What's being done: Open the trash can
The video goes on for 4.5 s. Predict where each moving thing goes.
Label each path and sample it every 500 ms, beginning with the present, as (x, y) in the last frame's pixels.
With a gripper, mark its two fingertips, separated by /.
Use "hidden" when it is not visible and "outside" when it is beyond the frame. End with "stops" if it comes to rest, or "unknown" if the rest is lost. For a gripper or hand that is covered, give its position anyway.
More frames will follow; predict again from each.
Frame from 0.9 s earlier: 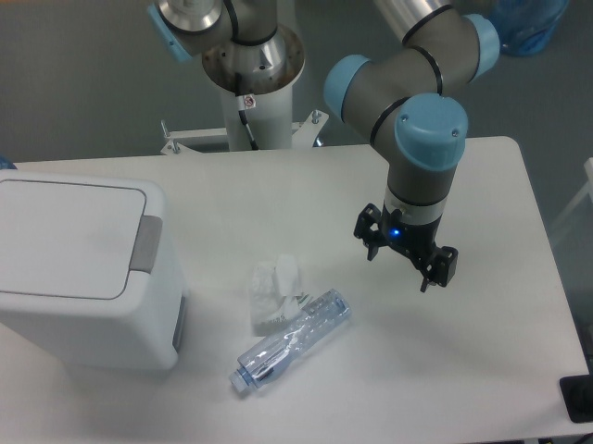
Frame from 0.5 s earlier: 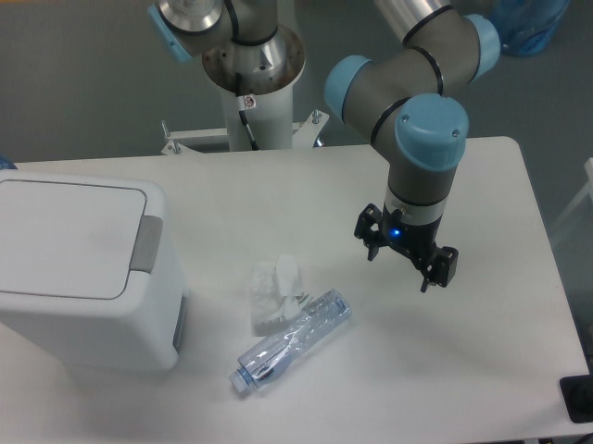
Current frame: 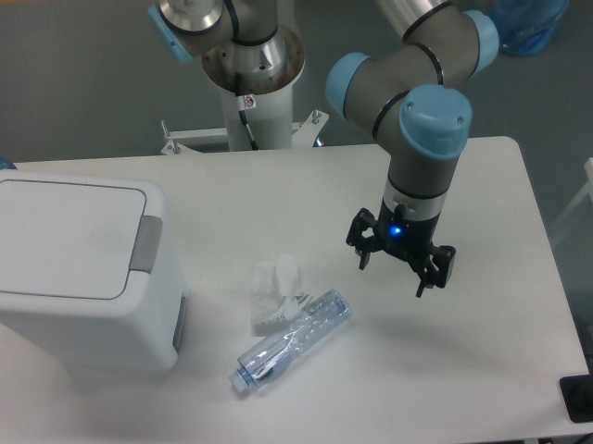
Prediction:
white trash can lid: (65, 239) (65, 239) (65, 239) (65, 239) (65, 239) (65, 239) (30, 201) (5, 195) (5, 211) (5, 211)
gripper: (419, 293)/(367, 267) (397, 294)/(335, 278) (342, 284)/(277, 265) (281, 258)/(216, 232) (229, 267)/(165, 236) (220, 273)/(157, 242) (215, 281)/(153, 250) (214, 280)/(151, 249) (259, 295)/(188, 264) (334, 313)/(266, 290)

